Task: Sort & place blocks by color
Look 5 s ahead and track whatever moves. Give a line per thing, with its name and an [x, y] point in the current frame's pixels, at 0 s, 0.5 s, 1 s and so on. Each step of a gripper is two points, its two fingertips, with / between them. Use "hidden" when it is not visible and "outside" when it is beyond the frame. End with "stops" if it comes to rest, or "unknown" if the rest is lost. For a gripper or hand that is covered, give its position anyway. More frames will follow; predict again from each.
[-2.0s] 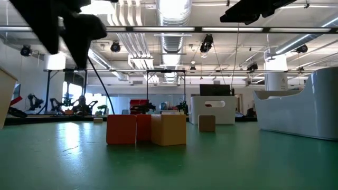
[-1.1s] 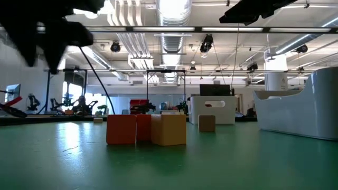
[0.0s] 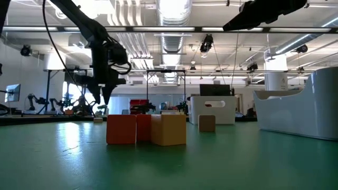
small pale wooden block: [98, 120] [98, 120] [100, 120] [98, 120] [96, 120] [95, 120] [95, 120] [114, 100] hidden hidden hidden
robot's left gripper: [100, 103]/[106, 103] [88, 113]/[99, 114] [91, 114]/[102, 116] [97, 114]/[108, 114] [81, 114]/[91, 117] [91, 114]/[102, 115] [88, 121]/[98, 122] [104, 109]/[108, 110] [161, 21]/[162, 16] outside outside
robot's right gripper: [230, 22]/[225, 26] [231, 24]/[226, 28] [231, 23]/[225, 27] [231, 23]/[225, 27] [231, 23]/[225, 27] [231, 23]/[225, 27] [231, 23]/[225, 27] [230, 22]/[224, 26] outside outside outside

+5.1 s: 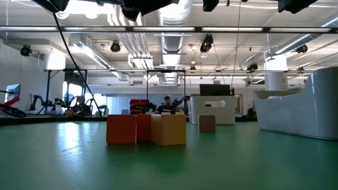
long red block: [121, 129] [121, 129] [121, 129] [121, 129] [121, 129] [121, 129] [121, 129] [121, 129] [121, 129] [124, 129] [133, 107]
robot's left gripper: outside [175, 4]/outside [175, 8]/[179, 2] [174, 13]/[178, 8] [170, 32]/[174, 27] [152, 53]/[140, 40] [134, 64]/[109, 54] [134, 109]/[104, 113] [135, 113]/[104, 117] [135, 118]/[105, 123] [120, 124]/[102, 126]
robot's right gripper: outside [213, 16]/[210, 22] [302, 83]/[297, 86] [323, 78]/[308, 90] [321, 70]/[307, 83] [305, 46]/[292, 62] [299, 38]/[286, 56] [299, 38]/[285, 56] [298, 39]/[285, 57] [298, 39]/[284, 56] [294, 40]/[282, 57]

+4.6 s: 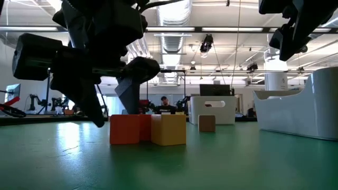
long red block: [125, 129] [135, 101] [145, 73] [113, 36] [19, 19] hidden hidden hidden hidden hidden hidden
red block: [150, 128] [154, 127] [157, 127] stops
robot's left gripper: [133, 120]/[101, 124] [119, 124]/[104, 125] [132, 84]/[121, 85] [140, 31]/[136, 27] [32, 6]/outside outside outside outside [64, 21]/[43, 10] [137, 28]/[131, 29] [142, 34]/[139, 38]
robot's right gripper: [297, 39]/[284, 56] [294, 40]/[282, 57] [279, 35]/[267, 51] [246, 8]/[233, 21] [241, 0]/[228, 11] [243, 4]/[228, 15] [243, 6]/[229, 16] [243, 6]/[229, 16] [231, 23]/[220, 33] [215, 31]/[210, 37] [228, 61]/[218, 62]

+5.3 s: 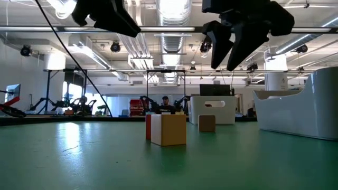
long wooden block: [206, 123] [206, 123] [206, 123] [206, 123] [206, 123] [208, 123] [224, 106] [259, 63] hidden hidden hidden
robot's right gripper: [227, 70]/[214, 68] [227, 87]/[212, 84] [217, 86]/[203, 79] [220, 94]/[198, 86] [218, 126]/[192, 114] [211, 130]/[194, 123] [200, 110]/[194, 108] [224, 52]/[221, 56] [287, 66]/[279, 69] [319, 93]/[304, 94] [279, 78]/[268, 80]

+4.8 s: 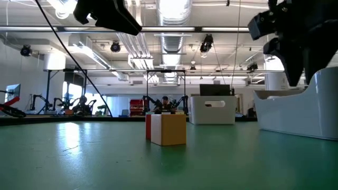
red block: [158, 127] [158, 127] [158, 127] [161, 127] hidden hidden hidden hidden [136, 39] hidden hidden
robot's left gripper: [140, 30]/[138, 33] [146, 26]/[145, 28] [157, 61]/[149, 57] [163, 113]/[154, 114] [169, 111]/[160, 113] [171, 113]/[163, 115] [175, 121]/[164, 124] [169, 119]/[163, 120] [117, 37]/[111, 26] outside outside
robot's right gripper: [314, 88]/[297, 89] [235, 55]/[226, 58] [215, 17]/[207, 22] [216, 23]/[208, 28] stops

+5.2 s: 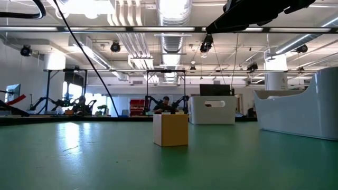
yellow block: [171, 130] [171, 130] [171, 130] [170, 130] [169, 130] [167, 127] [167, 113] [196, 65] [211, 84] hidden hidden
robot's left gripper: outside outside [48, 33]/[18, 13] outside outside outside outside [67, 30]/[46, 18] [113, 32]/[103, 29] [121, 31]/[112, 30] [99, 37]/[98, 36]
robot's right gripper: [215, 24]/[208, 29] [219, 19]/[210, 28] [219, 18]/[203, 33] [194, 78]/[173, 84] [172, 116]/[162, 112] [164, 128]/[158, 124] [163, 124]/[159, 122] [194, 69]/[194, 67] [209, 83]/[212, 81] [200, 74]/[203, 75] [216, 51]/[215, 53]

